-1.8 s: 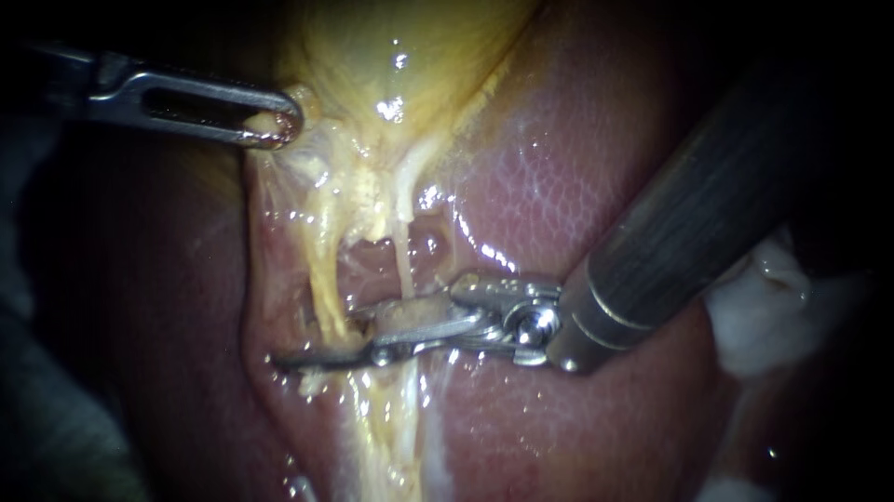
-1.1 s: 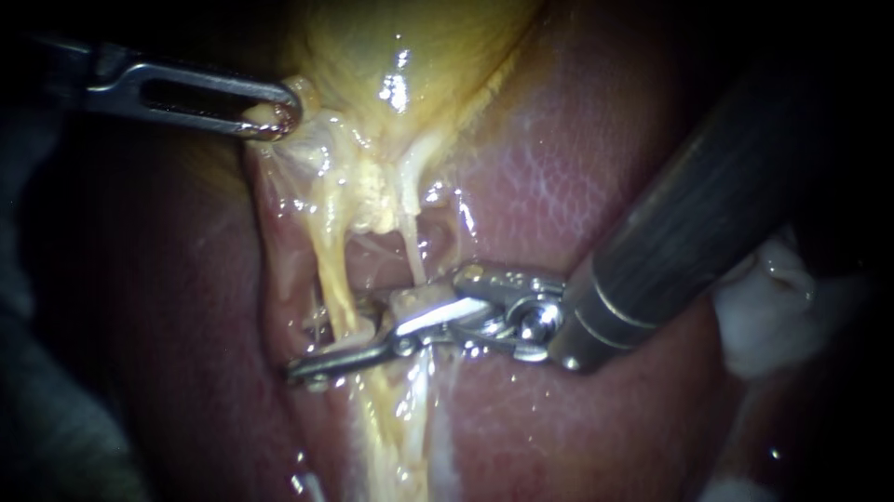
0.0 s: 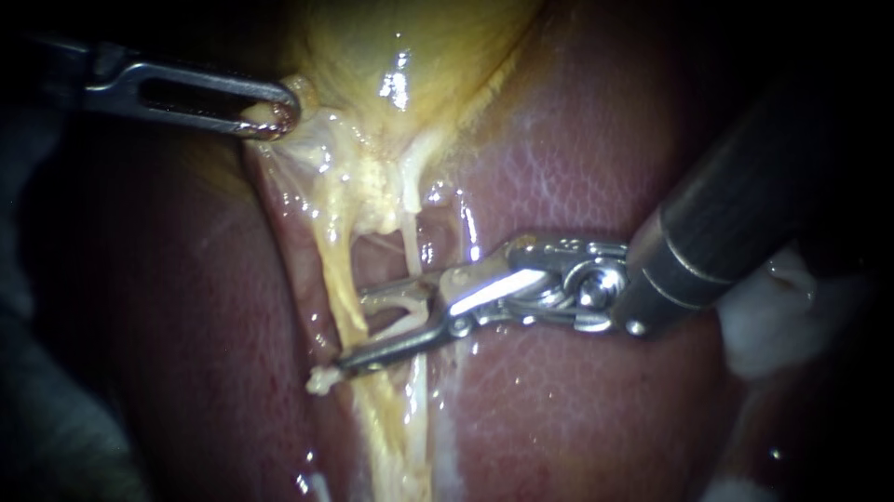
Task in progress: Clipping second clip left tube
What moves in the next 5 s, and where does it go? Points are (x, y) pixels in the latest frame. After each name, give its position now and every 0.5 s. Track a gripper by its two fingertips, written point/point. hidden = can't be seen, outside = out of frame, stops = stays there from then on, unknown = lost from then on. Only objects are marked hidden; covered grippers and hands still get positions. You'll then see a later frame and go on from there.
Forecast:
white surgical clip: (384, 323) (366, 351) (371, 365) (380, 365) (392, 344) (405, 322) (417, 319) (422, 316) (415, 323) (404, 333) (396, 339)
right gripper: (337, 367)/(349, 300) (320, 397)/(323, 332) (336, 411)/(329, 345) (350, 410)/(337, 344) (358, 385)/(349, 323) (366, 361)/(361, 301) (376, 363)/(375, 301) (383, 359)/(381, 298) (374, 367)/(373, 304) (362, 379)/(363, 313) (354, 384)/(355, 317)

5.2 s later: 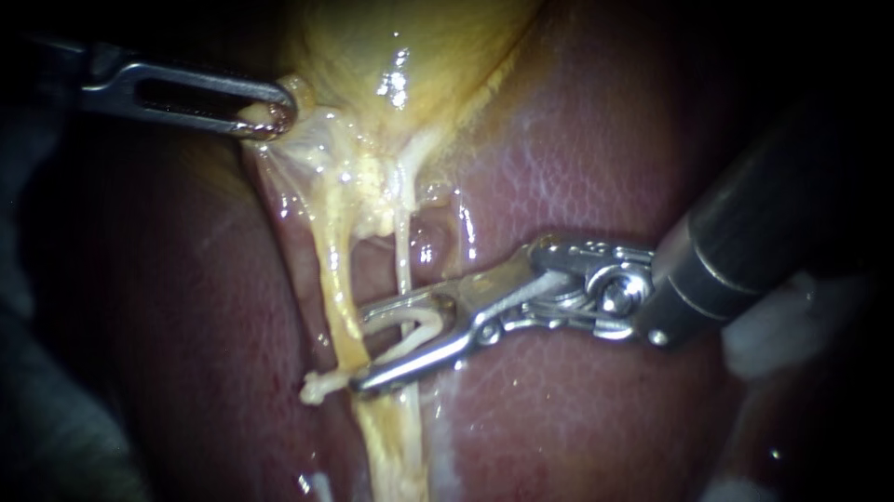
white surgical clip: (394, 340) (370, 349) (353, 363) (340, 366) (340, 364) (365, 351) (391, 337) (432, 321) (464, 308) (448, 307) (451, 309)
yellowish tissue tube: (344, 325) (324, 328) (328, 328) (319, 330) (318, 331) (330, 328) (342, 325) stops
right gripper: (352, 385)/(352, 318) (326, 397)/(331, 325) (302, 411)/(307, 337) (291, 417)/(295, 344) (293, 412)/(297, 342) (321, 397)/(323, 330) (349, 382)/(349, 319) (394, 371)/(390, 305) (427, 353)/(415, 287) (409, 351)/(401, 284) (406, 354)/(403, 281)

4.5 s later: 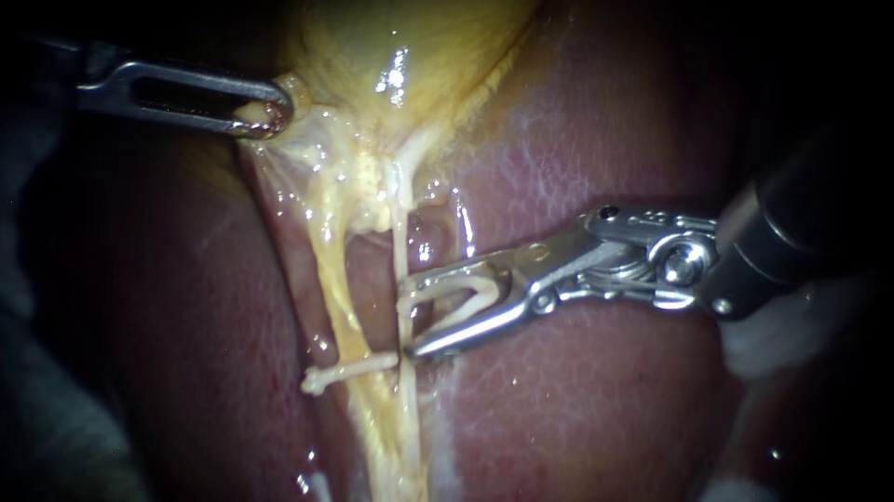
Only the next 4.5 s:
white surgical clip: (448, 307) (451, 309) (454, 310) (444, 320) (424, 331) (418, 327) (375, 349) (344, 361) (332, 365) (335, 367)
right gripper: (409, 351)/(401, 284) (406, 354)/(403, 281) (403, 356)/(404, 277) (392, 366)/(397, 288) (376, 376)/(381, 304) (373, 367)/(377, 304) (331, 393)/(333, 327) (300, 405)/(297, 342) (290, 409)/(284, 348) (293, 414)/(286, 350)

